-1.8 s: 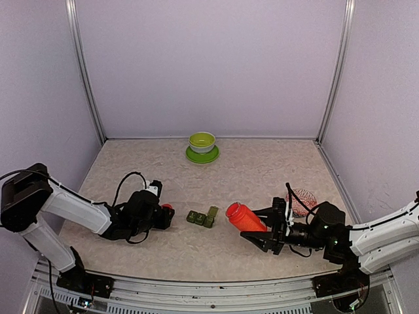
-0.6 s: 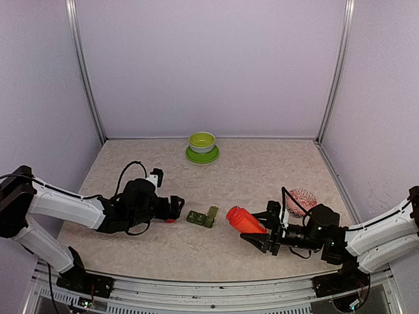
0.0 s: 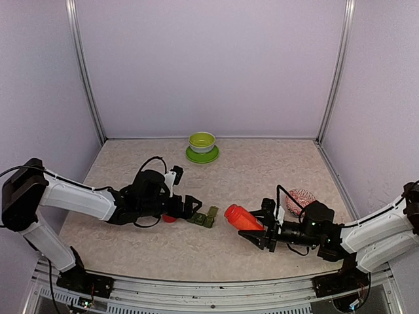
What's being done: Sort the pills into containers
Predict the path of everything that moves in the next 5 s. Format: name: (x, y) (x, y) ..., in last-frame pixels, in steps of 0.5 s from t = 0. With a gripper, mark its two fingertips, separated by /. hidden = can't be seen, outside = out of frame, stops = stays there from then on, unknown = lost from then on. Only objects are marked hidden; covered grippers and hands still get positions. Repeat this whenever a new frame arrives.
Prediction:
red pill bottle: (245, 220) (237, 222) (231, 221) (227, 222) (225, 224) stops
robot's left gripper: (180, 199)/(201, 204) (181, 200)/(200, 205) (183, 199)/(200, 204) (185, 200)/(201, 206) (187, 201)/(202, 208) (189, 202)/(204, 210) (190, 204)/(204, 214) (193, 206)/(207, 217) stops
robot's right gripper: (239, 230)/(245, 215) (231, 232)/(236, 218) (226, 229)/(232, 216) (223, 232)/(229, 219) (222, 234)/(228, 222) (221, 234)/(227, 222) (222, 236)/(228, 224) (221, 234)/(227, 222) stops

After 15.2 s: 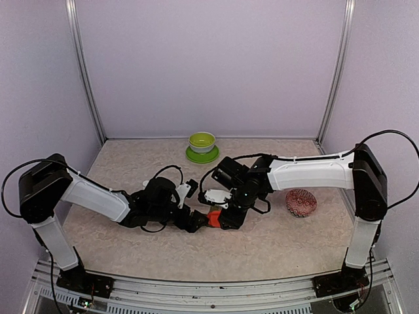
red pill bottle: (217, 217) (218, 217) (220, 218) (223, 220) (225, 219) (224, 219) (224, 220) (225, 221) (223, 224) (226, 219) (227, 218)
robot's left gripper: (190, 210)/(208, 220) (189, 208)/(207, 219) (189, 207)/(207, 218) (187, 204)/(205, 213) (185, 205)/(203, 214) (191, 205)/(206, 214) (196, 208)/(209, 218) (199, 209)/(211, 219) (202, 212)/(213, 222) (196, 207)/(209, 216) (191, 205)/(204, 214)

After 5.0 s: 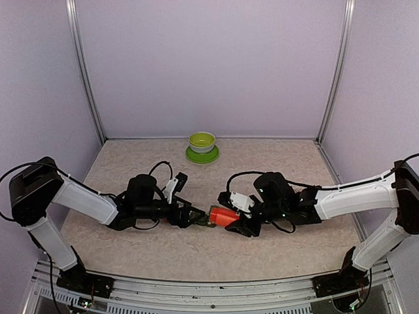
robot's left gripper: (191, 205)/(204, 214) (193, 206)/(206, 215) (195, 206)/(210, 216) (196, 206)/(212, 216) (195, 207)/(212, 217) stops

